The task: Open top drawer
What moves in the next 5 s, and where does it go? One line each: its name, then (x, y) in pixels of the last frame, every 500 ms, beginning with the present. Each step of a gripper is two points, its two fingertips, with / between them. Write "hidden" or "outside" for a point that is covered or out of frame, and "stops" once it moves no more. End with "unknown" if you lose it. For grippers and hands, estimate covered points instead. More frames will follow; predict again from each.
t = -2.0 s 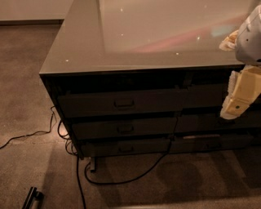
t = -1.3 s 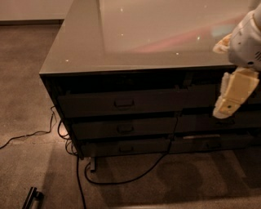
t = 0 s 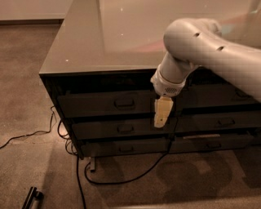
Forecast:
gray drawer with metal handle: (123, 102) (123, 102) (123, 102) (123, 102) (123, 102) (123, 102) (123, 102) (123, 102) (123, 102) (123, 104) (124, 108)
robot gripper: (157, 126)/(152, 80) (159, 127)/(153, 81) (158, 128)/(152, 82) (153, 127)/(148, 84) (147, 126)/(144, 85) (143, 125)/(141, 86) (141, 122)/(138, 85) (140, 122)/(138, 86) (141, 123)/(138, 88) (141, 121)/(139, 93) (141, 113)/(140, 103)

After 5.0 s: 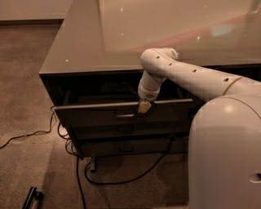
robot gripper: (141, 113)/(140, 103) (141, 118)/(139, 102) (139, 116)/(138, 101) (145, 136)/(141, 97) (152, 155)/(146, 116) (156, 166)/(149, 129) (158, 168)/(149, 122) (154, 156)/(147, 111) (151, 146)/(144, 104) (148, 137)/(142, 98) (146, 132)/(141, 98)

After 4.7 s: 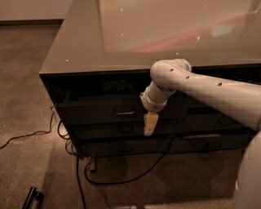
gray drawer with metal handle: (124, 106) (124, 107) (124, 108) (124, 111) (124, 113) (124, 113) (124, 112) (124, 112) (124, 113) (125, 115) (125, 119)
green snack bag: (118, 83) (119, 84) (119, 86) (119, 89) (120, 91) (120, 91) (119, 90) (119, 89) (120, 90) (120, 92) (121, 98)
robot gripper: (147, 135)/(141, 96) (145, 131)/(141, 99) (144, 128)/(141, 102) (143, 125)/(141, 108) (143, 125)/(142, 111) (143, 124)/(142, 111) (142, 124)/(141, 110) (142, 128)/(141, 109) (145, 142)/(143, 108) (147, 149)/(144, 109) (147, 144)/(145, 120)

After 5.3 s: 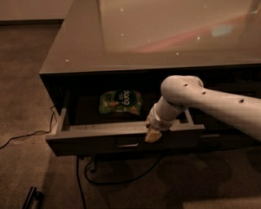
gray drawer with metal handle: (125, 122) (126, 127) stops
green snack bag: (121, 102) (122, 108) stops
robot gripper: (147, 141)/(146, 129) (150, 150)/(148, 136) (150, 153)/(149, 138) (152, 155)/(151, 136) (155, 160)/(154, 131) (157, 155)/(155, 117) (158, 150)/(155, 103) (157, 138)/(154, 99) (156, 124)/(153, 104) (155, 122)/(152, 114) (154, 124)/(152, 120)

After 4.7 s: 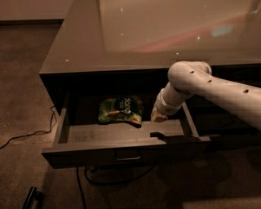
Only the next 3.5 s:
gray drawer with metal handle: (126, 129) (126, 129) (126, 129) (127, 130) (127, 133) (127, 135) (127, 135) (127, 140)
green snack bag: (122, 110) (122, 110) (122, 110) (122, 112) (122, 116) (122, 118) (122, 118) (122, 124)
robot gripper: (154, 121)/(152, 117) (154, 126)/(152, 122) (153, 131)/(151, 127) (153, 137)/(151, 133) (153, 143)/(151, 139) (153, 144)/(151, 140) (153, 146)/(151, 135) (154, 156)/(152, 124)

